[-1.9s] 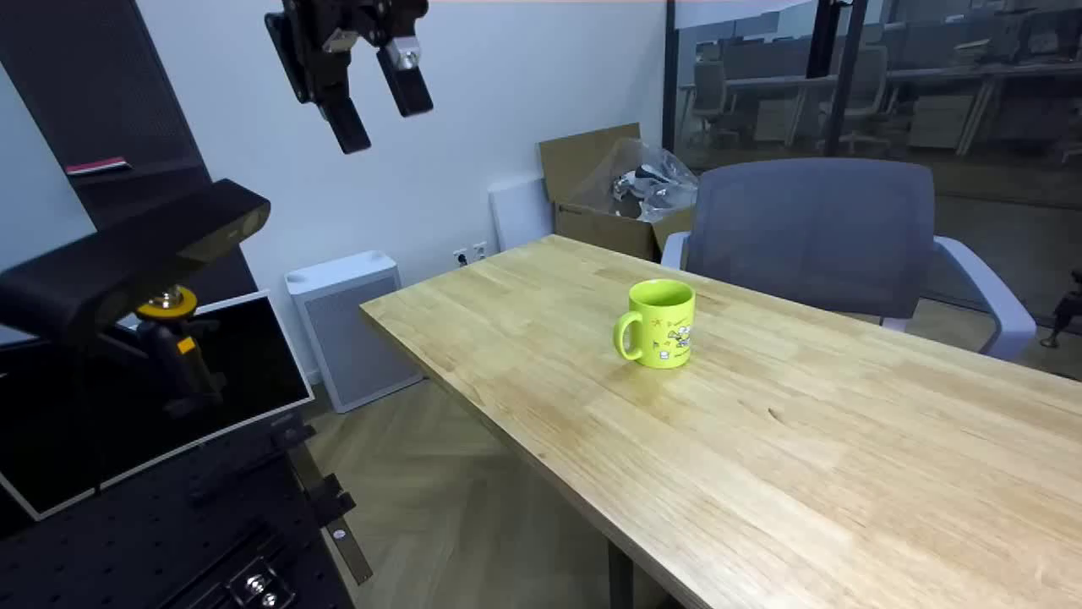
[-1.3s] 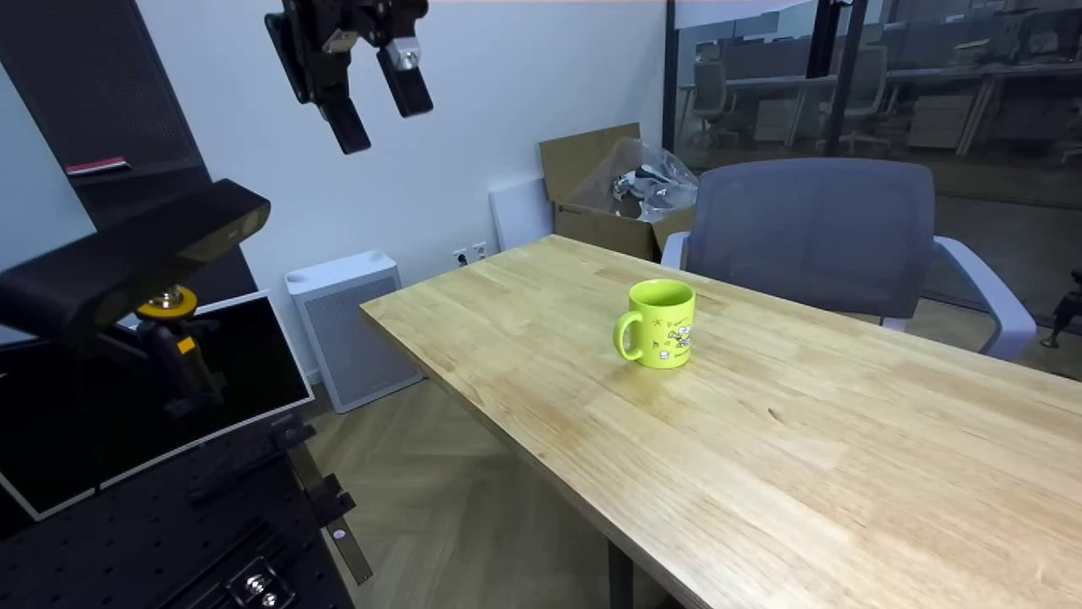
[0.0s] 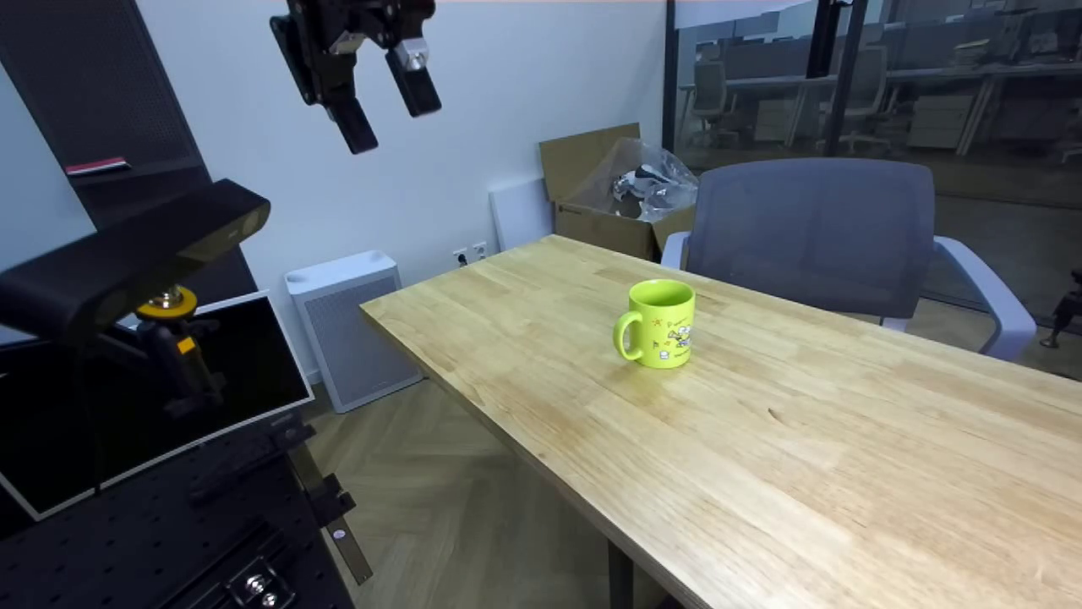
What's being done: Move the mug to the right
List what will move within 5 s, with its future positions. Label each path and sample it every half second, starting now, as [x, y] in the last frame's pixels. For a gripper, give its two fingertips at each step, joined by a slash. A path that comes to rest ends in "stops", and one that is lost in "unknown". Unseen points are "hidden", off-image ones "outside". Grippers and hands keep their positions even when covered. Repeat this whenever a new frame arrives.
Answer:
gripper: [423, 104]/[365, 140] [468, 71]/[409, 98] [495, 95]/[437, 99] [569, 140]/[509, 135] [655, 167]/[585, 163] [705, 188]/[634, 183] [745, 211]/[674, 201] [774, 214]/[701, 206] [774, 213]/[702, 205] [775, 213]/[702, 205] [765, 220]/[694, 209]

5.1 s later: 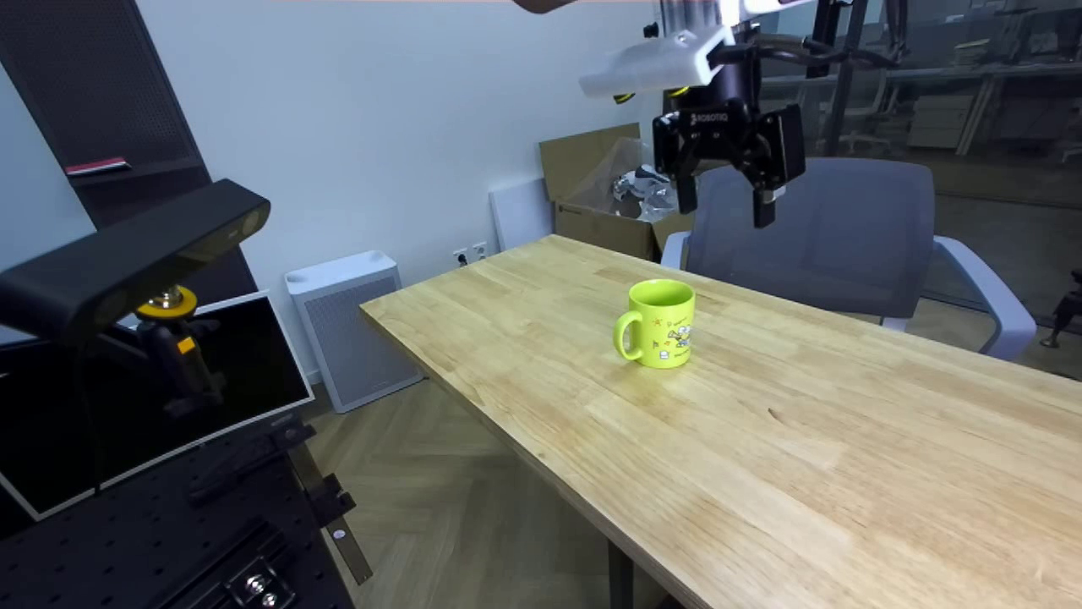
green cartoon mug: [656, 323] [656, 323] [656, 323] [656, 323] [656, 323] [656, 323] [656, 323] [656, 323] [657, 323] [669, 323] [680, 312]
gripper: [761, 223]/[691, 210] [753, 245]/[686, 227] [768, 261]/[702, 241] [766, 274]/[702, 255] [743, 288]/[683, 269] [727, 300]/[670, 282] [723, 314]/[668, 293] [718, 326]/[668, 306] [705, 328]/[683, 319] [700, 319]/[694, 317] [711, 306]/[705, 304]

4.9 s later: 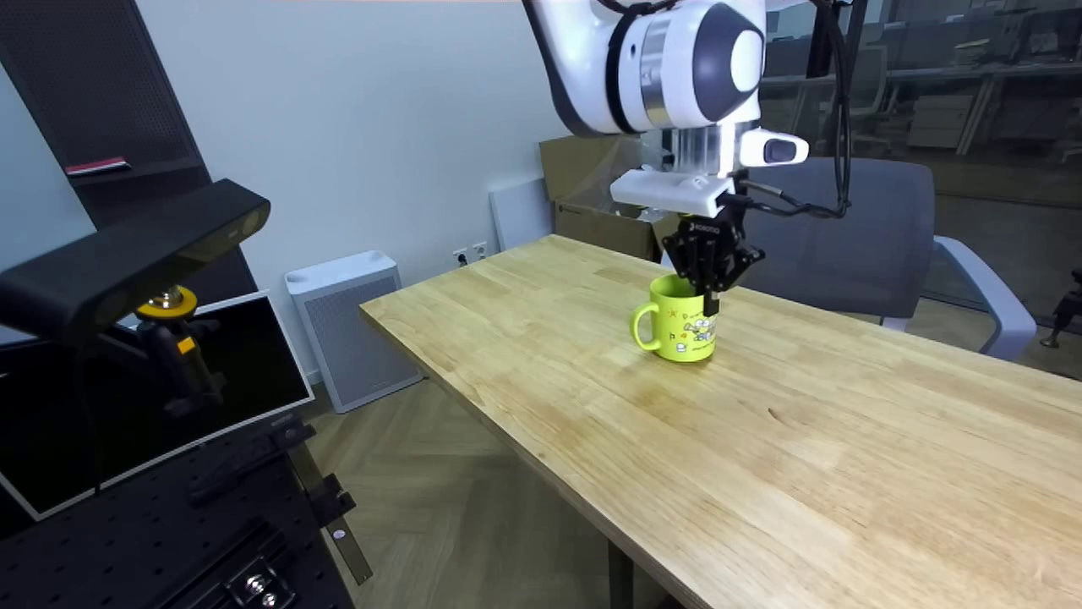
green cartoon mug: [678, 318] [691, 296] [763, 299] [884, 331] [959, 373] [949, 405] [936, 436] [948, 472] [960, 503] [970, 506] [970, 506]
gripper: [708, 313]/[703, 311] [718, 290]/[712, 288] [792, 290]/[785, 288] [946, 329]/[935, 325] [1049, 382]/[1034, 376] [1011, 415]/[998, 407] [1006, 461]/[994, 452] [1024, 519]/[1011, 508] [1032, 537]/[1017, 523] outside/[1005, 471] outside/[982, 312]

